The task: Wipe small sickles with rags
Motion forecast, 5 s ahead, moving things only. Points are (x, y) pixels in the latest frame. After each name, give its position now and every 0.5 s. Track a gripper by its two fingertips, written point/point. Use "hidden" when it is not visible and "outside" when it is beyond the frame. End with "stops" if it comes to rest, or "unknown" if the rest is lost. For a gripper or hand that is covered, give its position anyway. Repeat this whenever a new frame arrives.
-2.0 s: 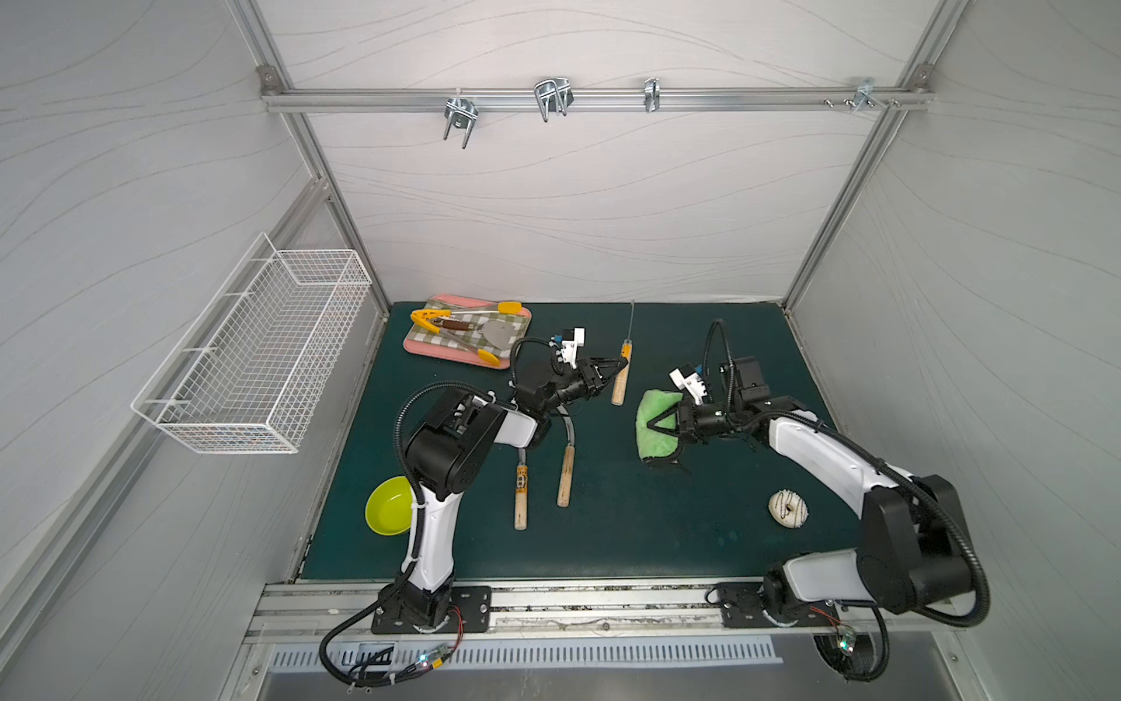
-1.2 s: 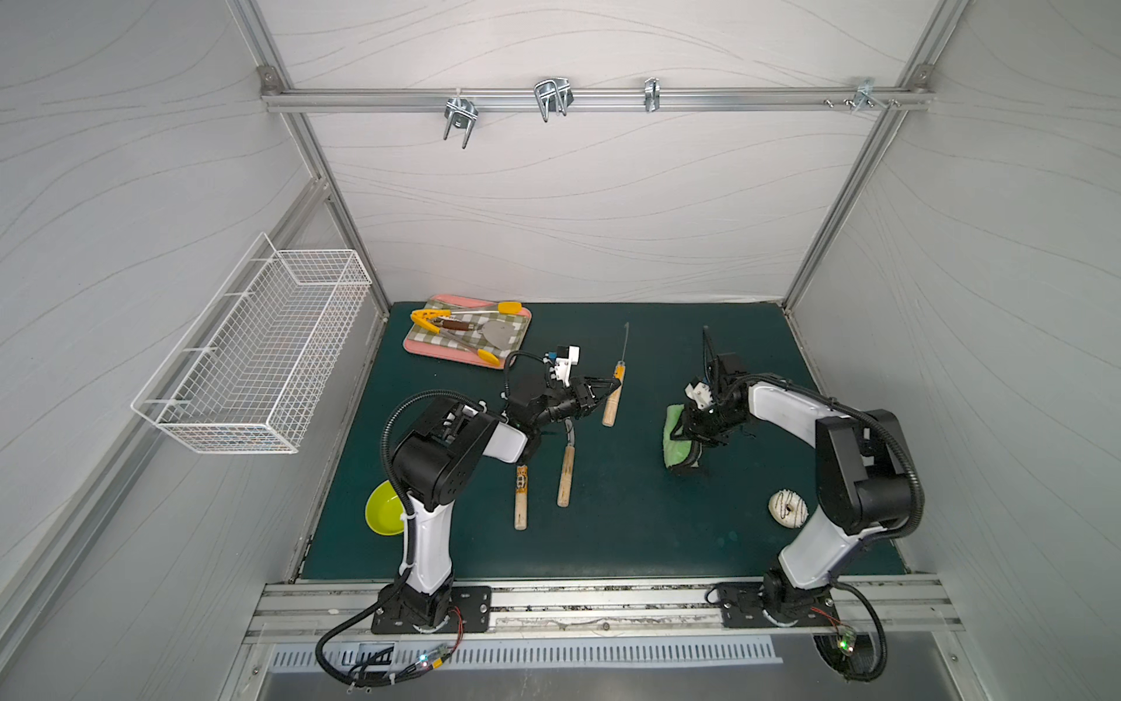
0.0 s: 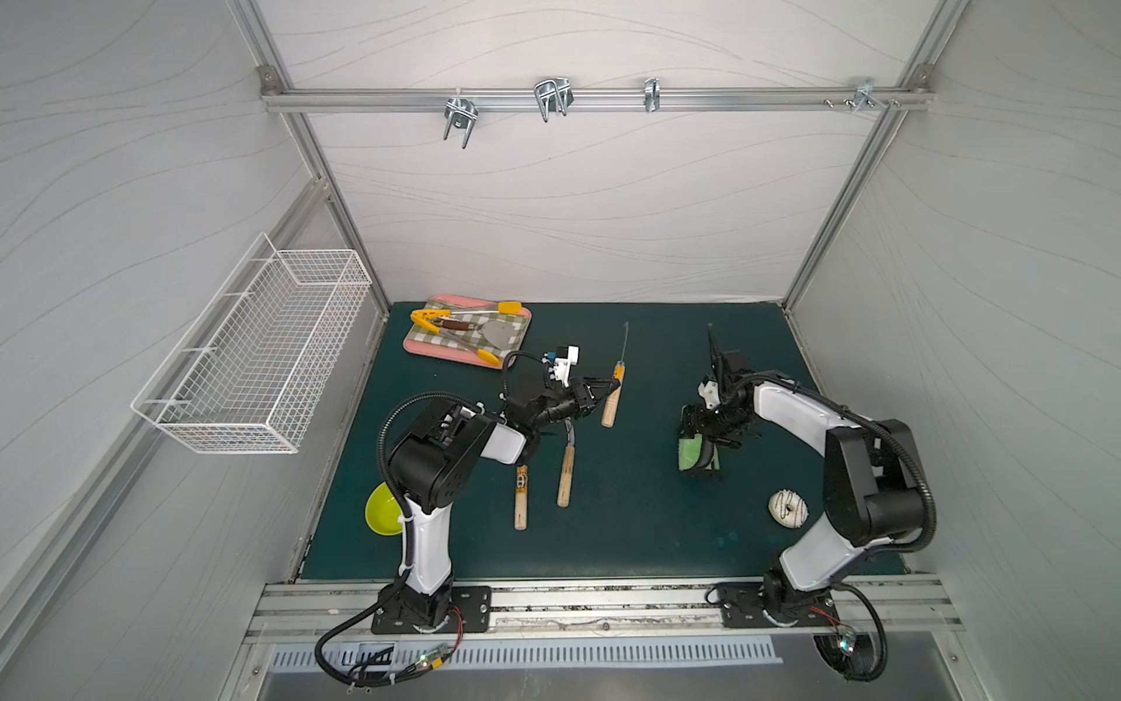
left gripper: (620, 382)/(618, 387) (620, 382)/(618, 387) (620, 382)/(618, 387) (623, 385)/(621, 390) (629, 393)/(627, 398) (633, 392)/(629, 398) (634, 389)/(630, 401) (638, 392)/(636, 407) (641, 393)/(639, 408) stops
right gripper: (680, 428)/(695, 440) (680, 418)/(693, 430) (681, 409)/(690, 420) (664, 383)/(671, 394) (629, 370)/(636, 382) (631, 373)/(636, 381) (632, 368)/(637, 375) stops

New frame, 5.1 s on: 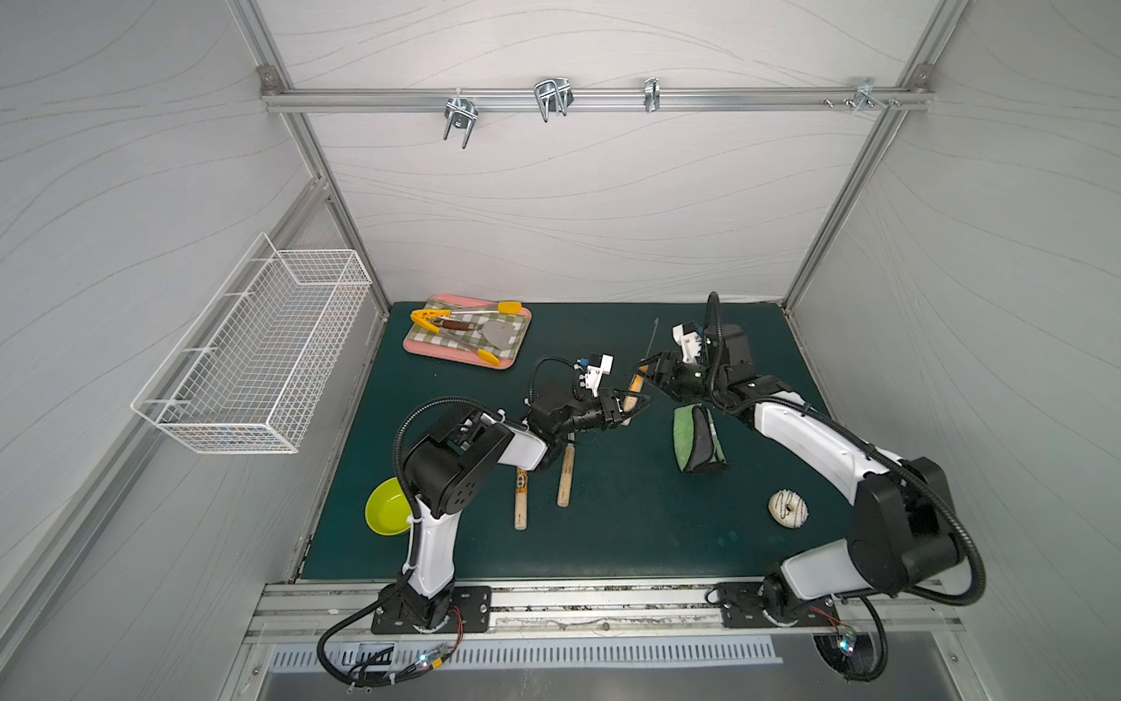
sickle with orange-banded wooden handle: (638, 379) (622, 379) (620, 384) (620, 387) (622, 392) (631, 400) (632, 405) (629, 403) (624, 394) (628, 398) (633, 401)
green and grey rag: (699, 440) (699, 440) (699, 440) (698, 432) (693, 393) (674, 363) (661, 352) (657, 362) (657, 380) (656, 368) (656, 356)
left gripper: (648, 396)/(645, 408) (631, 396)/(627, 408) (627, 403)/(625, 412) (627, 406)/(624, 415) (631, 412)/(627, 420) (641, 419)/(637, 428) (644, 422)/(640, 432) (641, 419)/(637, 429) (636, 412)/(632, 421) (641, 415)/(637, 425) (645, 419)/(642, 429)
right gripper: (639, 363)/(646, 377) (671, 386)/(678, 396) (681, 422)/(693, 432) (689, 429)/(697, 434) (690, 393)/(693, 399) (670, 363)/(674, 368) (657, 351)/(661, 356) (652, 361)/(656, 366) (653, 382)/(657, 387) (652, 369)/(655, 374) (651, 355)/(654, 360)

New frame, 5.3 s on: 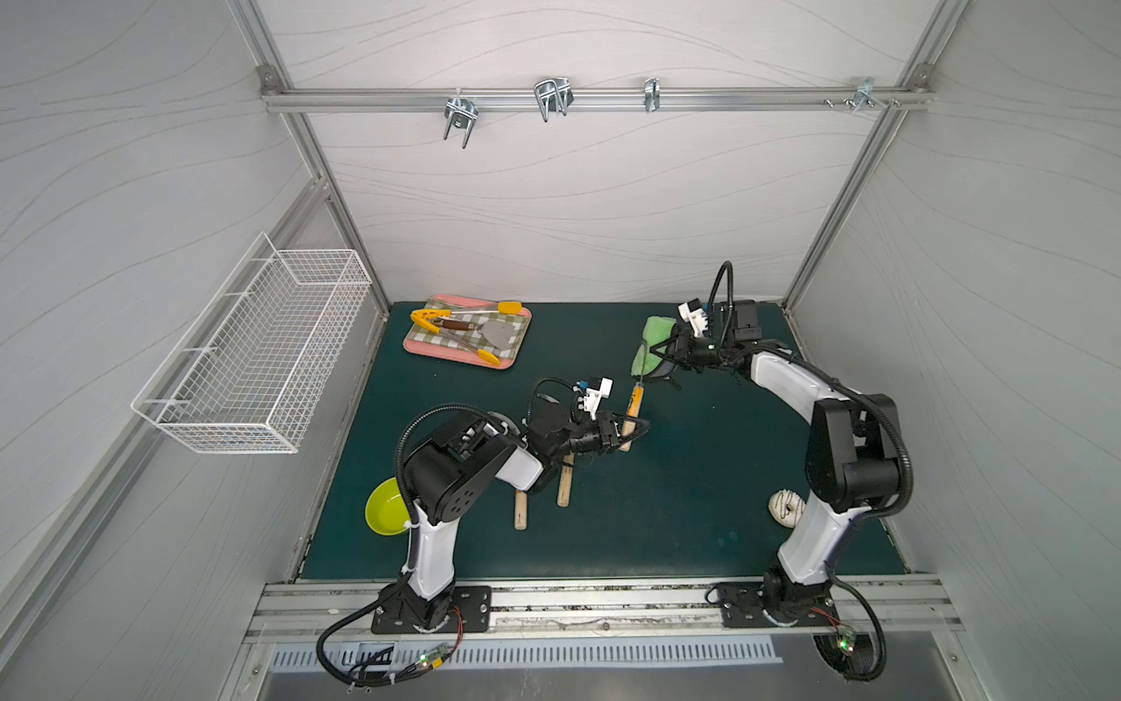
sickle with orange-banded wooden handle: (636, 403) (634, 396) (632, 396) (635, 400) (637, 396) (643, 393) (636, 385) (635, 371) stops
green and grey rag: (655, 349) (653, 366) (664, 368) (654, 346) (650, 356) (665, 375) (684, 398) (690, 407) stops
left gripper: (648, 421)/(645, 431) (648, 414)/(645, 424) (644, 413)/(641, 423) (649, 416)/(647, 427) (651, 413)/(649, 423) (654, 413)/(650, 422) (642, 408)/(635, 418) (636, 394)/(628, 405) (628, 393)/(618, 401) (620, 393)/(608, 398) (614, 408)/(601, 411)
right gripper: (650, 347)/(653, 352) (646, 366)/(650, 372) (661, 367)/(664, 372) (649, 345)/(652, 350) (645, 354)/(648, 359) (660, 376)/(663, 381) (677, 400)/(681, 405) (685, 409)/(688, 414) stops

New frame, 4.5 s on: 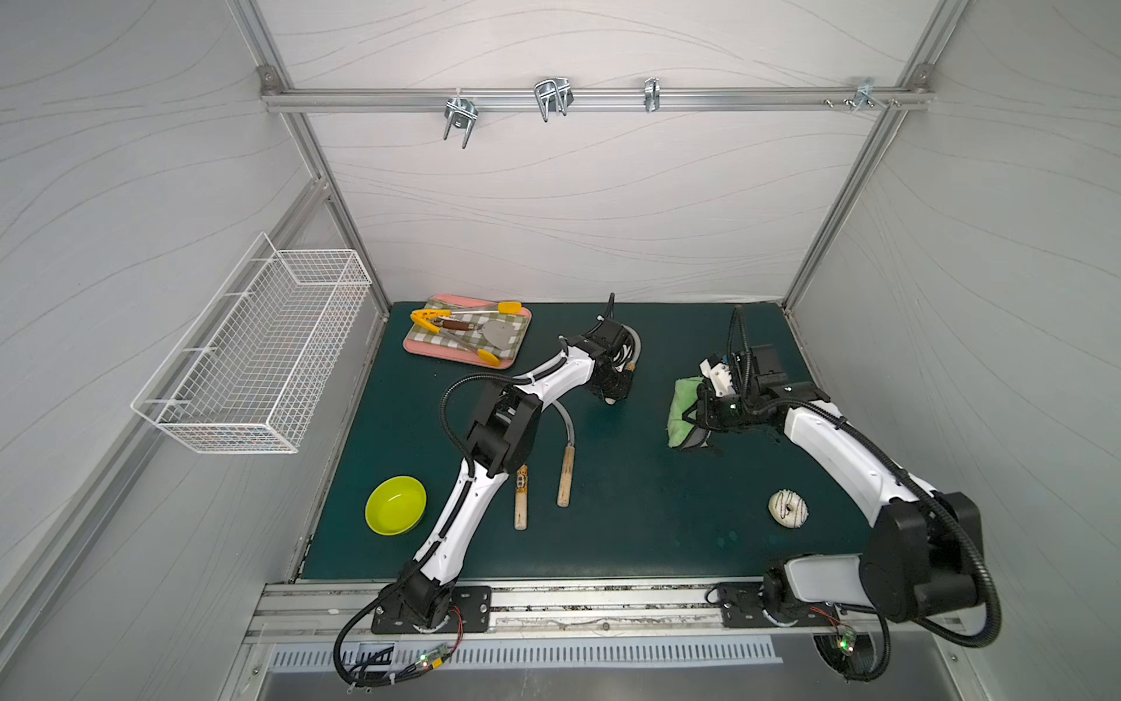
sickle with plain wooden handle: (566, 456) (566, 456) (566, 456) (566, 456) (574, 451) (589, 441) (637, 455) (663, 459) stops
green and grey rag: (688, 412) (688, 413) (688, 415) (688, 415) (688, 415) (691, 415) (712, 411) stops
left gripper: (620, 393)/(608, 398) (614, 408)/(601, 411) (609, 424)/(595, 423) (581, 477)/(563, 475) (575, 486)/(561, 484) (583, 483)/(571, 479) (619, 496)/(606, 488) (643, 494)/(630, 484) stops
right gripper: (683, 414)/(687, 419) (683, 415)/(687, 420) (683, 417)/(687, 422) (683, 417)/(687, 422) (683, 417)/(687, 422) (686, 417)/(689, 422) (706, 413)/(710, 418) stops

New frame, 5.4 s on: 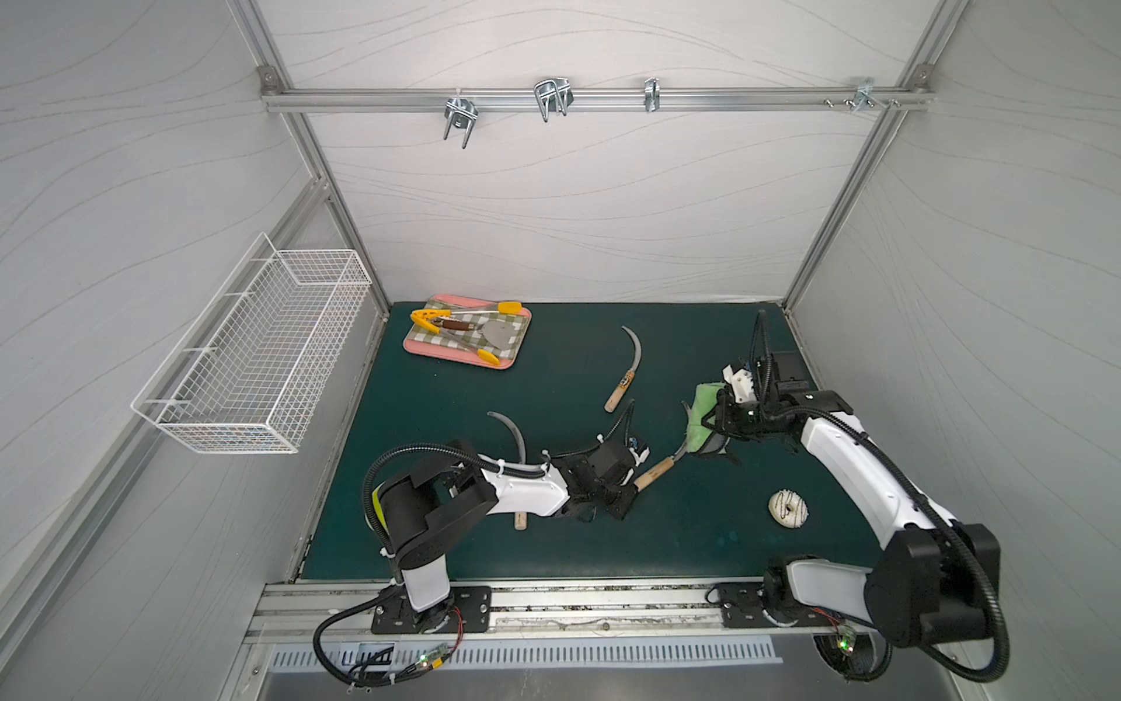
sickle with plain wooden handle: (669, 459) (667, 455) (664, 451) stops
green and grey rag: (706, 419) (693, 421) (678, 427) (661, 440) (651, 447) (654, 449) (657, 450) (662, 447) (680, 414) (666, 417) (652, 436)
right gripper: (701, 419)/(704, 424) (687, 421)/(690, 426) (672, 427)/(676, 432) (657, 436)/(662, 442) (648, 443)/(653, 448) (651, 445)/(657, 449) (655, 447)/(660, 451) (660, 445)/(666, 449) (680, 414)/(685, 419) (664, 417)/(669, 422) (651, 435)/(656, 440)

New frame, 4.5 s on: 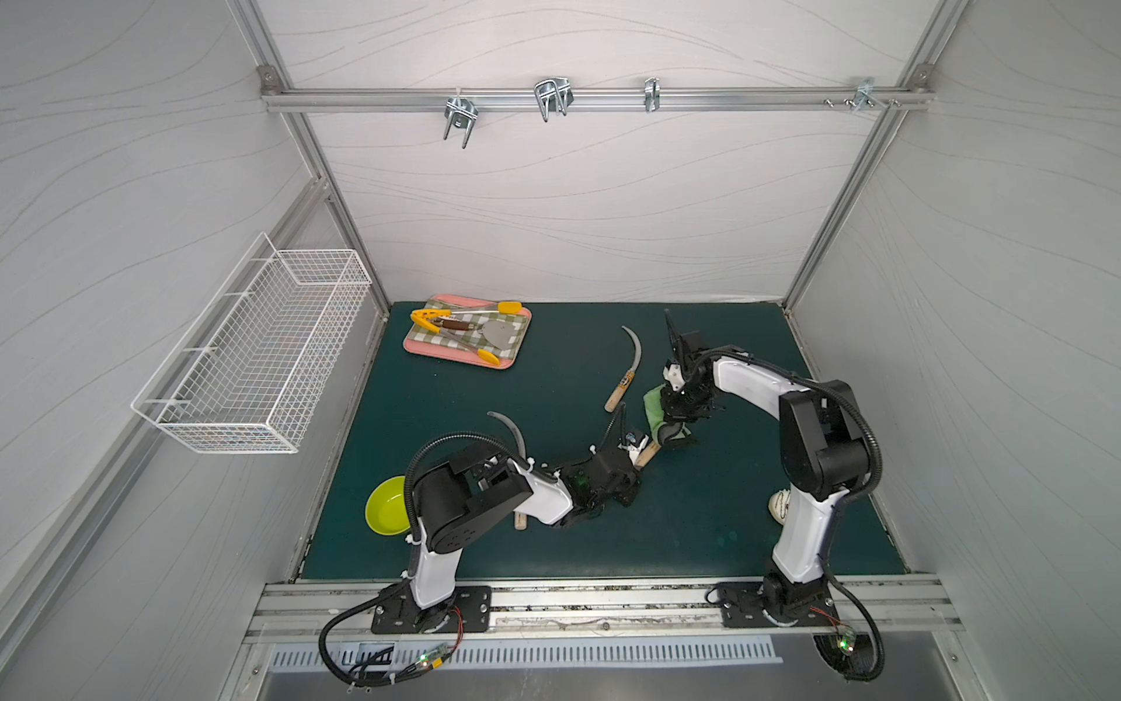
green and grey rag: (666, 417) (652, 436) (660, 429) (673, 411) (692, 397) (718, 403) (716, 406) (706, 401) (689, 393) (679, 395) (679, 424)
left gripper: (641, 470)/(632, 461) (640, 476)/(631, 467) (641, 477)/(632, 468) (644, 472)/(635, 464) (652, 465)/(643, 457) (666, 461)/(653, 452) (658, 465)/(646, 456) (649, 475)/(637, 466) (646, 486)/(633, 478) stops
right gripper: (664, 417)/(669, 422) (651, 435)/(656, 440) (659, 429)/(664, 434) (670, 413)/(675, 418) (689, 399)/(693, 404) (715, 405)/(718, 410) (713, 407)/(717, 413) (703, 402)/(708, 407) (687, 392)/(692, 397) (676, 393)/(683, 397) (675, 420)/(682, 424)

